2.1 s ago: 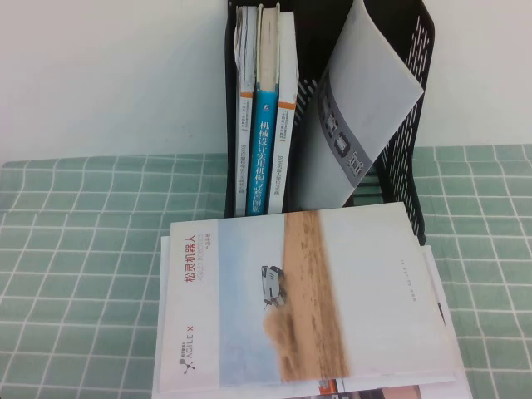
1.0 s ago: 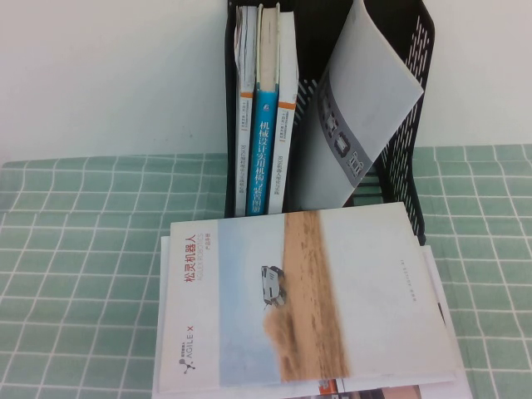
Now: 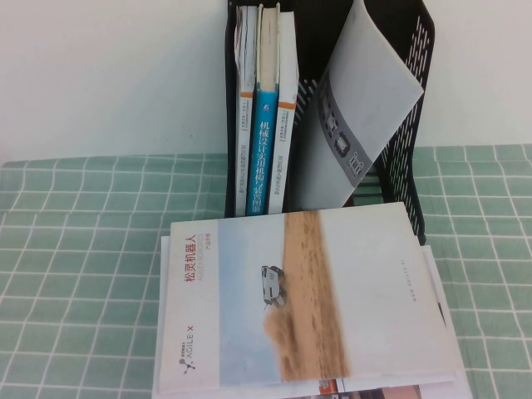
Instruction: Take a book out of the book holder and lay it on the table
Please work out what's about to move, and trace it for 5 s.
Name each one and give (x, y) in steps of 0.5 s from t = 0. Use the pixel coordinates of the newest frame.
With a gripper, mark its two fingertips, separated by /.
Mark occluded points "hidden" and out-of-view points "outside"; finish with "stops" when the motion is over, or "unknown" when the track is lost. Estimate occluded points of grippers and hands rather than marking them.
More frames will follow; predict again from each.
thin white brochure with grey stripe on back: (349, 118) (349, 118) (349, 118) (349, 118) (349, 118) (348, 117) (350, 112) (367, 99) (371, 121) (313, 261) (288, 294)
robot's left gripper: outside (146, 108)/(146, 109) (382, 156)/(382, 156) (350, 118)/(350, 118) (358, 115)/(358, 115) (353, 112)/(353, 112) (350, 96)/(350, 96) (271, 13)/(271, 13) (165, 106)/(165, 106) (142, 219)/(142, 219) (144, 237)/(144, 237)
robot's right gripper: outside outside outside (497, 131)/(497, 130) (403, 147)/(426, 134) (345, 154)/(367, 140) (361, 144)/(362, 144) outside (417, 79)/(418, 77) (303, 263)/(303, 261) (257, 364)/(256, 357)

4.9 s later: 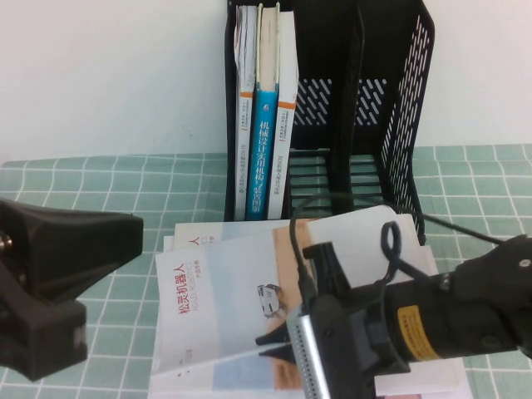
thin white brochure with grey stripe on back: (287, 293) (292, 300) (297, 308) stops
robot's left gripper: (145, 235)/(145, 235) (138, 249)/(138, 249) (126, 167)/(126, 167) outside (32, 229)/(32, 229) (136, 321)/(136, 321) (139, 321)/(139, 321) (133, 327)/(133, 328) (11, 357)/(11, 357) outside outside
robot's right gripper: (260, 348)/(259, 345) (253, 387)/(255, 337) (191, 279)/(198, 239) outside outside outside outside outside outside outside outside

